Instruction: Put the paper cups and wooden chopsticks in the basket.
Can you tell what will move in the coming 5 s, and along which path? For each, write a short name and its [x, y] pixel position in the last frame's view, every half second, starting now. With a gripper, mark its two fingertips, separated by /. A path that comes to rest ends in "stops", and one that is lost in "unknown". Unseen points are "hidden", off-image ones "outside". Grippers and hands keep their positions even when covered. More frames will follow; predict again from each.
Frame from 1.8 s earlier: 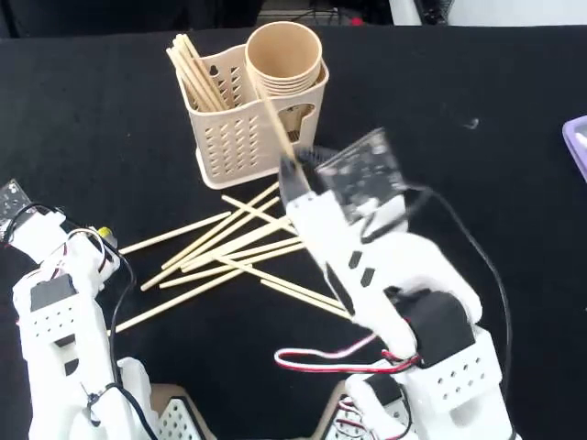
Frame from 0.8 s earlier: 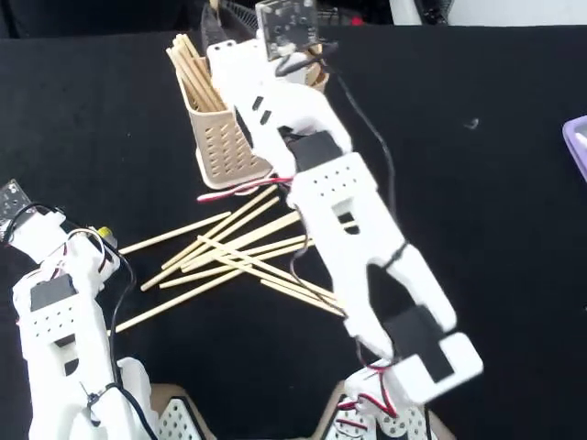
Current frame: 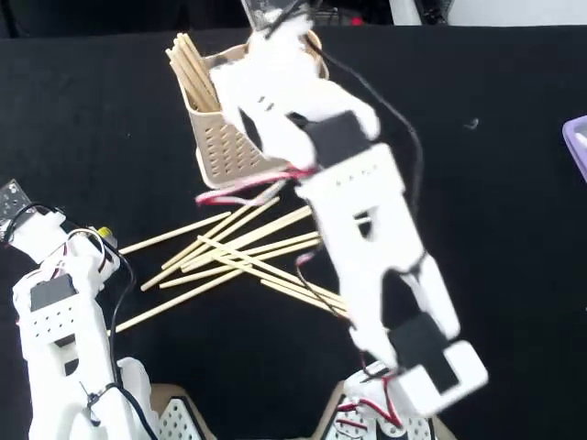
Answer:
wooden chopstick: [274, 270] [274, 270] [274, 270] [265, 285] [259, 292] [258, 286] [257, 279] [269, 273] [281, 252] [278, 232] [292, 249]
wooden chopstick: [293, 286] [293, 286] [293, 286] [283, 288] [280, 290] [274, 287] [268, 284] [262, 281] [255, 279] [255, 282] [254, 286]
wooden chopstick: [343, 313] [343, 313] [343, 313] hidden [283, 307] hidden hidden hidden hidden hidden hidden
right gripper: [218, 59]/[242, 51] [268, 240]/[286, 229] [298, 321]/[316, 293] [297, 316]/[311, 293] [296, 309]/[307, 294] [298, 303]/[307, 291] [300, 298]/[306, 288] [310, 292]/[316, 284] [322, 279]/[329, 271] [324, 269]/[332, 262] [326, 280]/[335, 272]

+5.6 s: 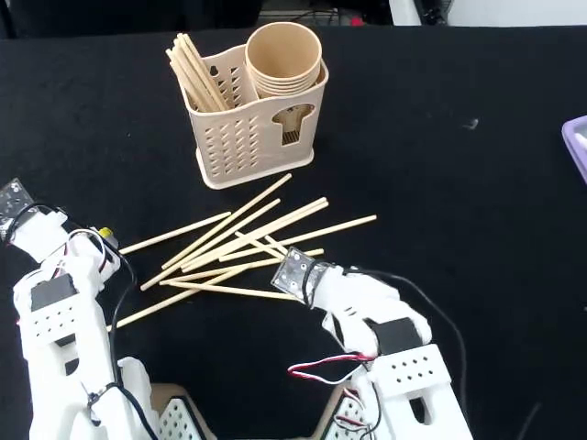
wooden chopstick: [308, 269] [306, 272] [306, 272] [304, 274] [306, 282] [309, 265] [297, 200] [277, 114] [229, 60] [216, 63] [213, 78]
wooden chopstick: [330, 287] hidden hidden hidden [327, 292] [332, 275] [322, 223] [300, 156] [240, 91] [222, 90] [217, 105]
right gripper: [328, 293]/[338, 284] [328, 286]/[347, 271] [323, 284]/[343, 268] [311, 288]/[332, 270] [308, 293]/[324, 279] [315, 275]/[324, 266] [307, 220]/[317, 213] [289, 151]/[300, 145] [227, 71]/[241, 64] [206, 53]/[225, 46] [199, 52]/[221, 44]

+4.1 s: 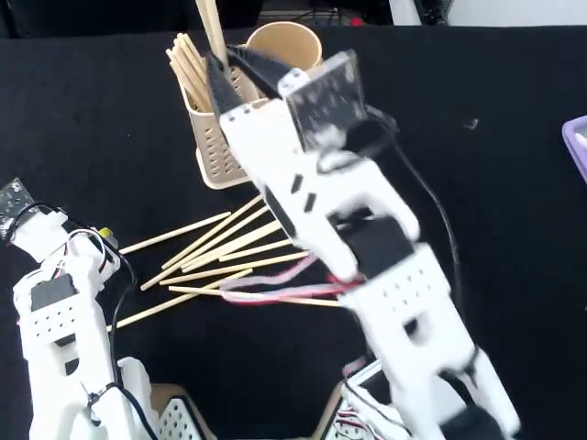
wooden chopstick: [218, 50] [216, 66] [213, 82] [210, 97] stops
wooden chopstick: [255, 296] [255, 296] [255, 296] [255, 296] [254, 295] [253, 293] [248, 292] [232, 288] stops
wooden chopstick: [226, 78] [221, 93] [216, 108] [211, 124] stops
wooden chopstick: [242, 267] [242, 267] [242, 267] [242, 267] [242, 266] [242, 266] [245, 271] [264, 288] [279, 281] [254, 291] [248, 293]
wooden chopstick: [178, 300] [178, 300] [178, 300] [178, 300] [177, 299] [175, 298] [174, 296] [172, 291] [172, 294] [172, 295] [172, 287]
right gripper: [212, 54]/[227, 48] [205, 53]/[224, 46] [198, 52]/[220, 44] [191, 51]/[216, 42] [204, 138]/[226, 121] [217, 225]/[236, 200] [227, 295]/[243, 265] [230, 292]/[244, 271] [245, 283]/[258, 264] [225, 298]/[239, 276] [221, 296]/[230, 282]

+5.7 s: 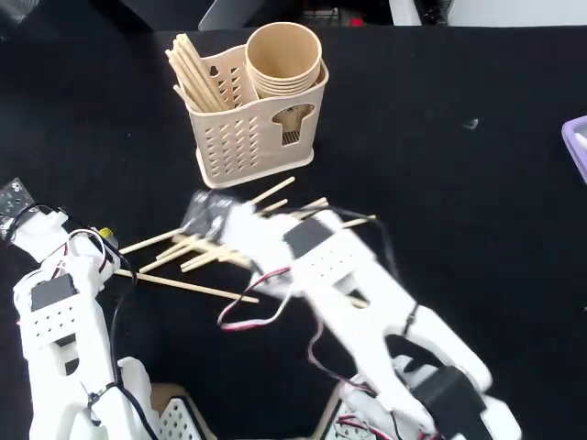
wooden chopstick: [260, 266] [249, 186] [230, 87] [209, 48] [199, 45] [204, 77] [207, 93] stops
wooden chopstick: [285, 274] [266, 200] [245, 117] [215, 69] [200, 56] [220, 98] [235, 123] stops
left gripper: [92, 231]/[104, 231] [92, 231]/[104, 231] [92, 231]/[104, 231] [92, 231]/[104, 231] [92, 231]/[104, 231] [92, 231]/[104, 231] [92, 231]/[104, 231] [98, 230]/[110, 230] [131, 235]/[143, 237] [159, 245]/[171, 249] [170, 255]/[188, 270]
right gripper: [254, 270]/[260, 261] [260, 203]/[269, 195] [235, 113]/[249, 106] [198, 40]/[213, 33] [185, 34]/[204, 24] [193, 44]/[220, 29] [233, 88]/[266, 71] [297, 179]/[326, 166] [325, 224]/[351, 217] [332, 230]/[356, 225] [333, 229]/[358, 225]

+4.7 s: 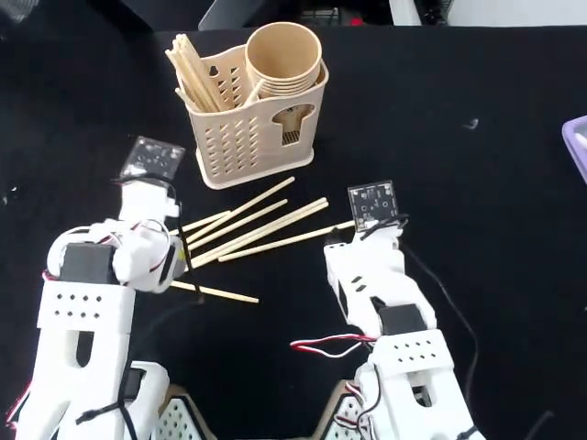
wooden chopstick: [178, 284] [178, 284] [178, 284] [178, 284] [176, 284] [168, 286] [166, 295] [165, 308] [165, 307] stops
left gripper: [170, 249]/[182, 255] [170, 258]/[193, 280] [168, 258]/[192, 280] [166, 258]/[191, 280] [164, 260]/[191, 281] [160, 261]/[184, 280] [157, 270]/[171, 288] [157, 279]/[176, 310] [161, 285]/[185, 321] [167, 290]/[185, 313] [169, 284]/[180, 295]

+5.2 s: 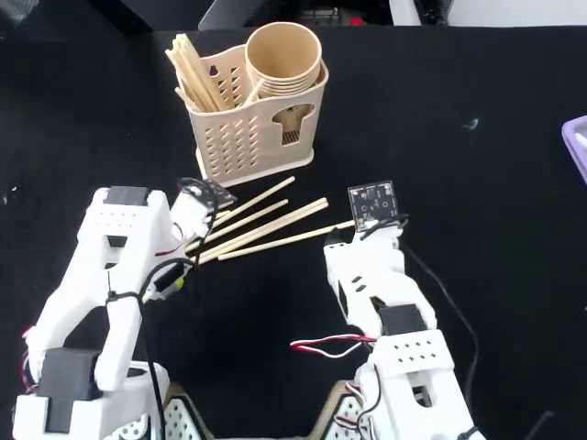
wooden chopstick: [163, 301] [163, 307] [165, 301] [166, 295] [162, 292] [155, 240] [140, 126] [160, 27] [207, 46] [220, 51] [233, 56]
left gripper: [168, 280]/[178, 288] [193, 277]/[206, 289] [180, 278]/[194, 292] [168, 279]/[182, 295] [165, 281]/[175, 292] [157, 236]/[166, 242] [136, 128]/[147, 131] [139, 13]/[152, 9] [202, 38]/[215, 38] [205, 99]/[220, 103] [207, 160]/[225, 168]

